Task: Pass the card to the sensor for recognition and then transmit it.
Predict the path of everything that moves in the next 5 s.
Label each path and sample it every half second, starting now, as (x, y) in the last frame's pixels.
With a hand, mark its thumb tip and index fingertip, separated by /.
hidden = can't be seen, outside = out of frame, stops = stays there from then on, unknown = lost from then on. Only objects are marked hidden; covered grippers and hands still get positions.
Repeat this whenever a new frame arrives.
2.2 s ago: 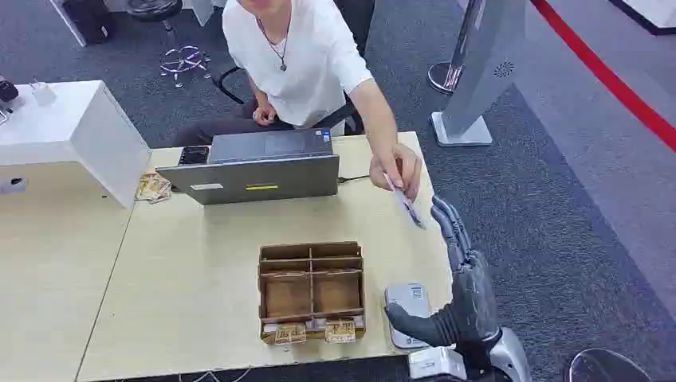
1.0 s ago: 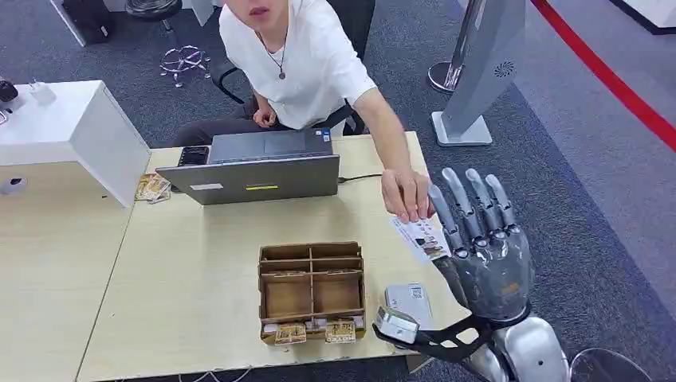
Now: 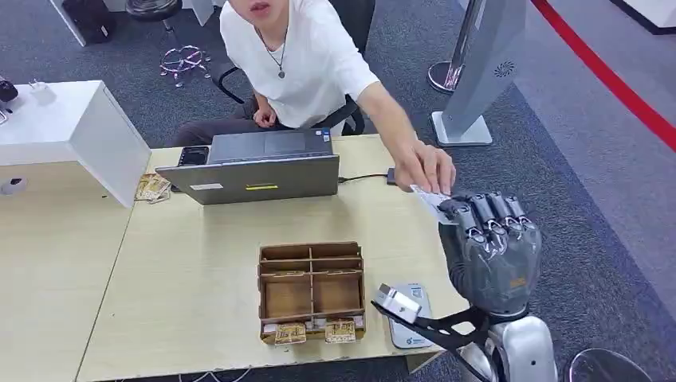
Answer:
white ID card: (436, 206) (427, 217) (410, 244) (410, 270) (413, 287) (417, 299) (416, 306) (413, 311) (417, 314) stops
robot hand: (444, 219)/(444, 206) (432, 225)/(436, 215) (414, 249)/(416, 236) (416, 273)/(425, 261) (421, 289)/(430, 276) (425, 300)/(433, 287) (422, 306)/(431, 293) (419, 310)/(429, 299) (423, 312)/(433, 301) (429, 313)/(438, 303) (428, 315)/(437, 303)
human hand on the right: (408, 190)/(427, 192) (380, 170)/(383, 170) (272, 88)/(271, 96) (289, 113)/(289, 126) (303, 114)/(299, 127) stops

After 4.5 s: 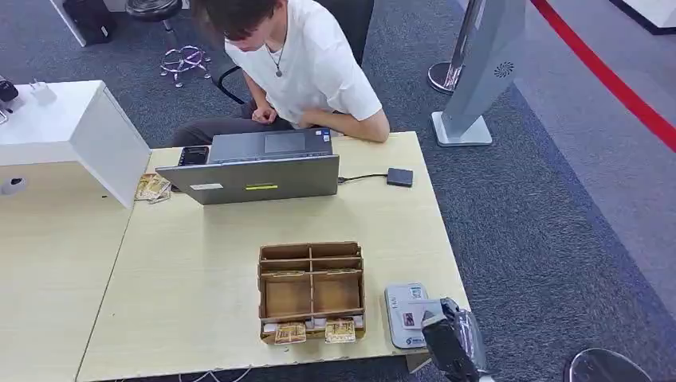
white ID card: (422, 316) (421, 316) (419, 316) (419, 314) (422, 309) (429, 299) (436, 284) (440, 267) (426, 252) (407, 234) (391, 197)
robot hand: (429, 313)/(438, 303) (428, 315)/(437, 303) (427, 316)/(436, 303) (426, 314)/(436, 301) (429, 309)/(440, 296) (437, 299)/(447, 287) (442, 286)/(452, 274) (444, 270)/(453, 259) (429, 255)/(435, 243) (409, 238)/(413, 226) (395, 233)/(407, 202)
human hand on the right: (305, 114)/(301, 126) (305, 115)/(301, 126) (305, 115)/(301, 127) (304, 115)/(299, 127) (300, 114)/(295, 126) (284, 104)/(283, 118) (271, 94)/(277, 106) (340, 129)/(360, 119) (364, 178)/(398, 158) (371, 210)/(402, 199) (374, 199)/(392, 188)

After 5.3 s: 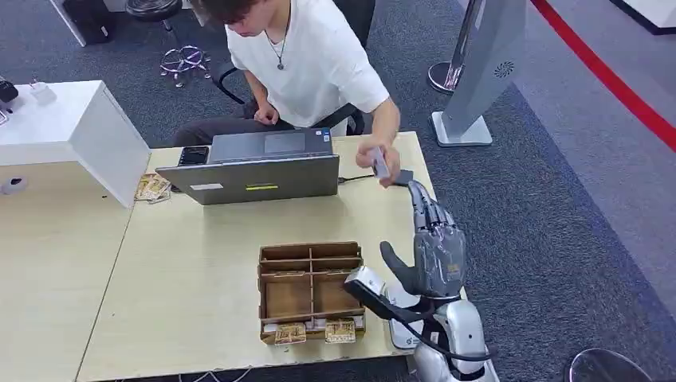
white ID card: (379, 163) (262, 96) (274, 115) hidden hidden hidden hidden hidden hidden hidden hidden
robot hand: (384, 245)/(412, 184) (352, 278)/(384, 208) (328, 309)/(350, 232) (324, 316)/(335, 243) (325, 318)/(329, 248) (329, 316)/(332, 248) (333, 314)/(336, 246) (337, 311)/(339, 243) (336, 302)/(337, 233) stops
human hand on the left: (277, 117)/(270, 123) (266, 104)/(267, 118) (269, 114)/(270, 125) (280, 119)/(277, 127) (285, 122)/(281, 128) (285, 122)/(281, 129) (284, 122)/(280, 129) (284, 120)/(280, 129) stops
human hand on the right: (364, 161)/(381, 156) (266, 96)/(261, 108) (278, 112)/(277, 122) (286, 115)/(285, 125) stops

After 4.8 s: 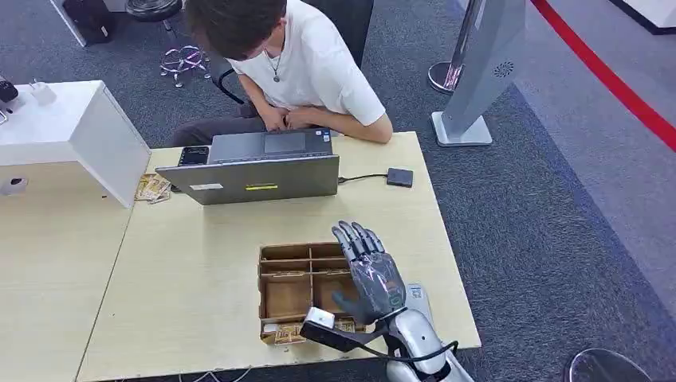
robot hand: (336, 295)/(335, 229) (338, 301)/(338, 233) (337, 296)/(338, 231) (337, 290)/(337, 234) (337, 285)/(335, 242) (338, 283)/(336, 254) (339, 283)/(335, 253) (341, 281)/(338, 259) (342, 280)/(342, 265) (343, 279)/(344, 269) (346, 275)/(346, 264)
human hand on the left: (287, 117)/(282, 129) (287, 117)/(282, 129) (288, 116)/(283, 129) (288, 116)/(284, 129) (288, 116)/(284, 129) (288, 116)/(284, 129) (288, 116)/(284, 129) (289, 116)/(284, 129) (289, 116)/(284, 129) (289, 116)/(284, 129) (275, 104)/(275, 119)

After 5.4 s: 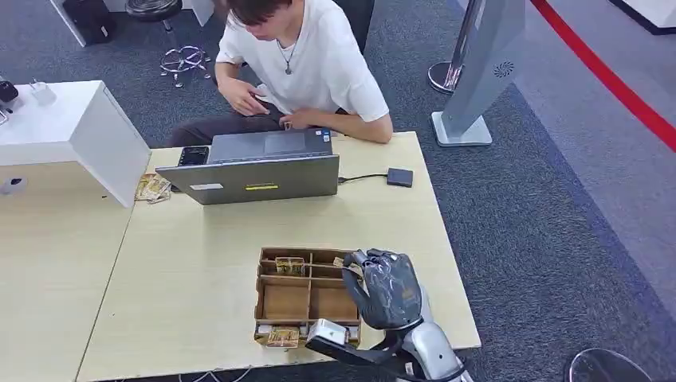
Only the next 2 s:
yellow printed card: (349, 267) (351, 247) (353, 227) (333, 200) (281, 164)
robot hand: (348, 272)/(348, 261) (349, 252)/(350, 240) (350, 232)/(352, 220) (347, 222)/(352, 197) (339, 225)/(349, 170)
human hand on the left: (263, 95)/(267, 112) (294, 132)/(294, 156) (325, 169)/(322, 200) (324, 179)/(322, 212) (276, 150)/(282, 174)

